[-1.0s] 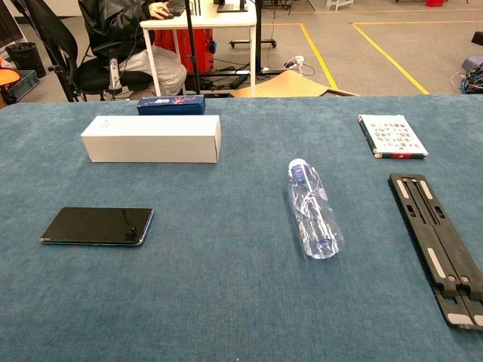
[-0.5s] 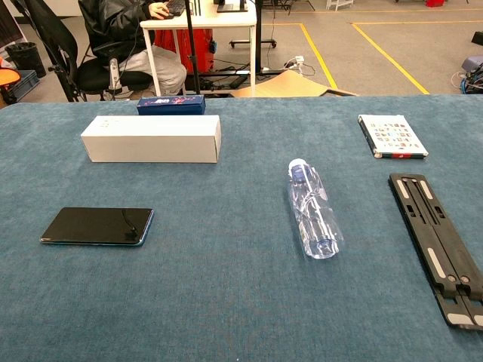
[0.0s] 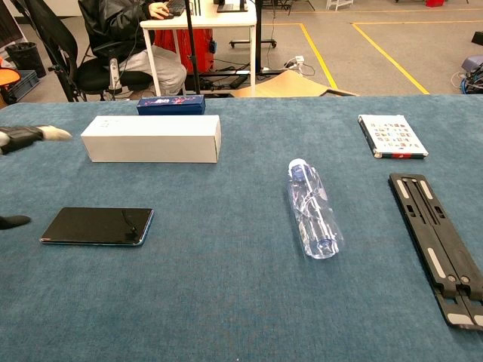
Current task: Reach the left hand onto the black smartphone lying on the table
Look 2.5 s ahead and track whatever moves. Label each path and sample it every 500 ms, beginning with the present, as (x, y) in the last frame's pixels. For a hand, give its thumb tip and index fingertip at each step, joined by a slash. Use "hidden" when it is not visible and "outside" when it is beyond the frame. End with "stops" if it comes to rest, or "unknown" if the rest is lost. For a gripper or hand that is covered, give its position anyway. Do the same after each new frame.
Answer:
black smartphone with teal back: (98, 226) (98, 226) (100, 222) (101, 217) (102, 219) (103, 209)
left robot hand: (30, 219)/(71, 137) (82, 246)/(120, 175) (95, 244)/(126, 184) (90, 231)/(123, 206) (86, 219)/(121, 211) (88, 190)/(121, 189)

